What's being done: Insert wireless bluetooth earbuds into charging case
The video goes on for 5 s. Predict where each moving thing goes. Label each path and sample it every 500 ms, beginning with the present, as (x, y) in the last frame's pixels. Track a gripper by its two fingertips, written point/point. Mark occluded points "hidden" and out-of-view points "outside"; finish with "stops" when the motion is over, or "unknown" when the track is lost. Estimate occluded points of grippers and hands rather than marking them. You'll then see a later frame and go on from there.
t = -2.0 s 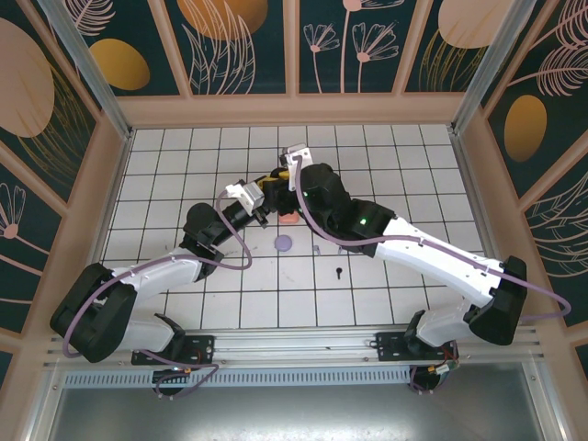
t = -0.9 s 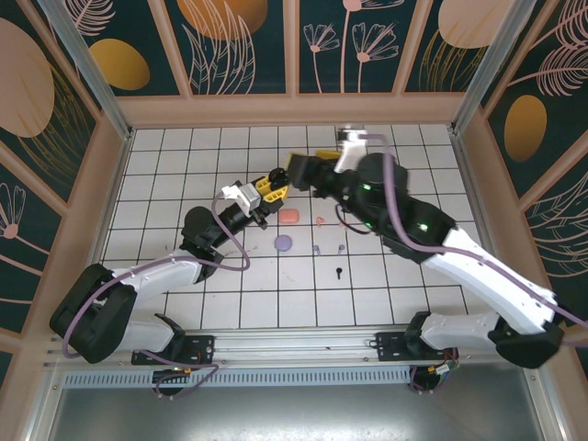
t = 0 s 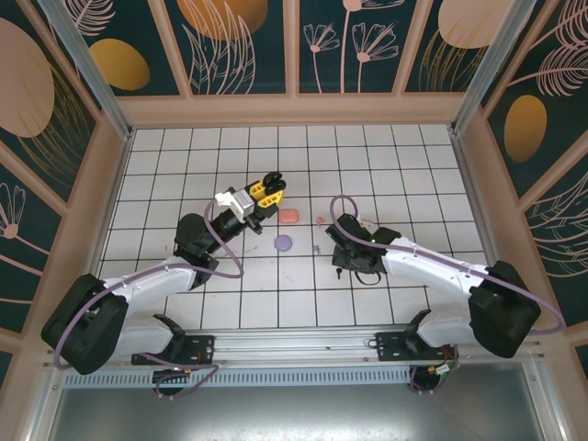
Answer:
robot's right gripper: (341, 257)/(356, 259) (336, 262)/(348, 264) (335, 269)/(346, 269) (335, 268)/(343, 269) (335, 268)/(339, 268) (322, 231)/(325, 231) (310, 168)/(314, 168) (287, 166)/(291, 165) stops

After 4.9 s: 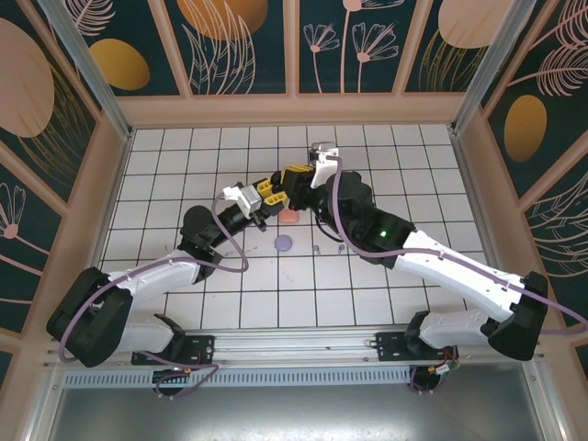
robot's right gripper: (287, 168)/(291, 167) (289, 169)/(292, 168) (291, 165)/(294, 165) (292, 167)/(295, 166) (287, 168)/(289, 167) (286, 168)/(289, 167) (288, 174)/(290, 173) (285, 173)/(287, 172) (282, 175)/(285, 175) (270, 172)/(294, 168) (292, 143)/(310, 142)

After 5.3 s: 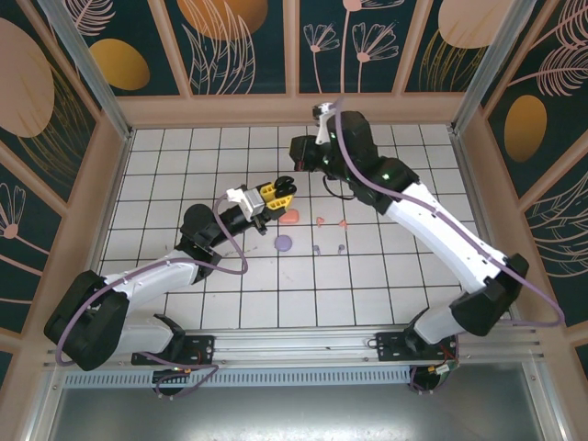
black charging case: (285, 186) (282, 175) (279, 165) (277, 155) (272, 173) (266, 184) (261, 186) (256, 188) stops
robot's left gripper: (288, 187)/(291, 194) (291, 191)/(294, 198) (290, 184)/(294, 189) (279, 157)/(284, 158) (273, 175)/(277, 173) (270, 185)/(274, 183) (264, 190)/(271, 187) (245, 186)/(257, 182) (226, 161)/(239, 156) (207, 164)/(224, 157) (194, 161)/(219, 150)
robot's right gripper: (293, 143)/(294, 143) (284, 168)/(285, 168) (327, 180)/(330, 180) (332, 214)/(343, 216) (332, 211)/(347, 214) (328, 206)/(346, 210) (328, 201)/(346, 206) (325, 201)/(345, 206) (307, 214)/(328, 217) (278, 231)/(299, 229) (272, 243)/(293, 237)

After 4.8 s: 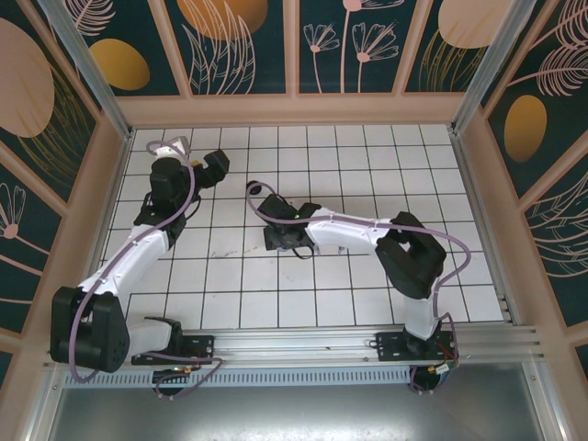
robot's left gripper: (198, 160)/(221, 151) (190, 159)/(216, 148) (185, 163)/(211, 151) (186, 164)/(211, 151) (191, 167)/(213, 153) (223, 174)/(240, 169) (267, 187)/(278, 190) (282, 183)/(289, 188) (287, 177)/(292, 182) stops
robot's right gripper: (274, 240)/(295, 235) (273, 242)/(293, 236) (275, 245)/(293, 239) (276, 244)/(292, 239) (277, 242)/(291, 239) (300, 191)/(314, 195) (304, 166)/(315, 174) (297, 164)/(307, 174) (288, 168)/(299, 177) (282, 168)/(292, 177) (281, 167)/(291, 176)

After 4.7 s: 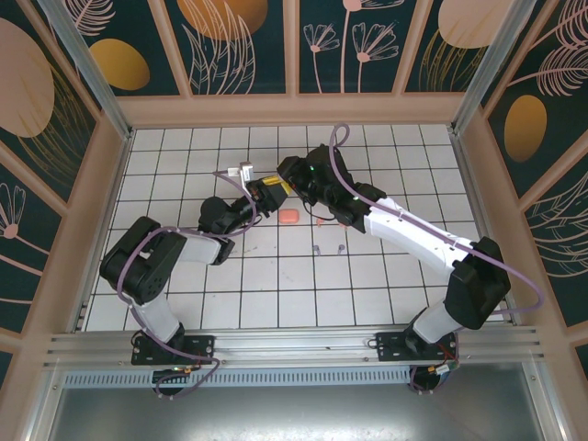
purple charging case: hidden hidden hidden hidden (283, 171) (290, 174) (302, 180) (306, 194) stops
robot's left gripper: (288, 177)/(292, 180) (287, 174)/(290, 178) (288, 175)/(290, 176) (289, 174)/(291, 175) (289, 174)/(291, 175) (287, 170)/(288, 171) (302, 182)/(304, 184) (305, 196)/(307, 197) stops
robot's right gripper: (282, 167)/(292, 176) (281, 167)/(291, 176) (283, 166)/(292, 175) (284, 165)/(293, 174) (283, 164)/(296, 176) (317, 152)/(334, 164) (320, 196)/(339, 192) (312, 201)/(328, 195) (310, 199)/(324, 193) (321, 196)/(334, 193) (318, 201)/(328, 196)

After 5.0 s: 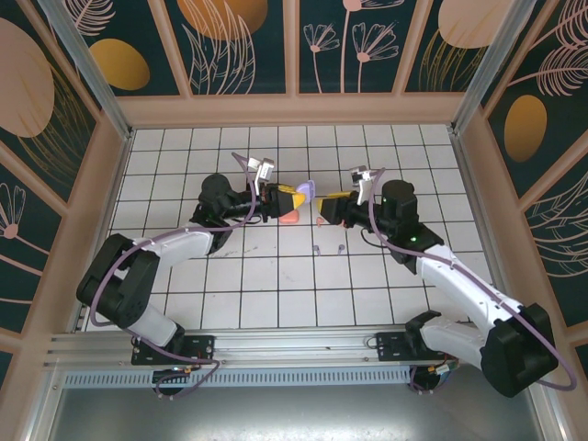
purple charging case: (306, 192) (307, 191) (307, 191) (306, 190) (307, 188) (313, 184) (322, 182) (318, 191) (306, 197) stops
robot's left gripper: (305, 194)/(305, 196) (306, 194)/(306, 196) (306, 195)/(306, 197) (306, 194)/(306, 196) (305, 192)/(306, 194) (299, 186)/(305, 192) (296, 170)/(308, 185) (299, 188)/(306, 204) (301, 194)/(306, 209) (303, 198)/(306, 210) (305, 199)/(307, 208)
robot's right gripper: (318, 201)/(328, 196) (315, 199)/(324, 194) (313, 195)/(321, 192) (313, 192)/(319, 190) (313, 189)/(313, 189) (322, 182)/(322, 182) (336, 179)/(336, 179) (328, 188)/(328, 188) (314, 195)/(315, 195) (311, 193)/(311, 193) (310, 193)/(311, 192)

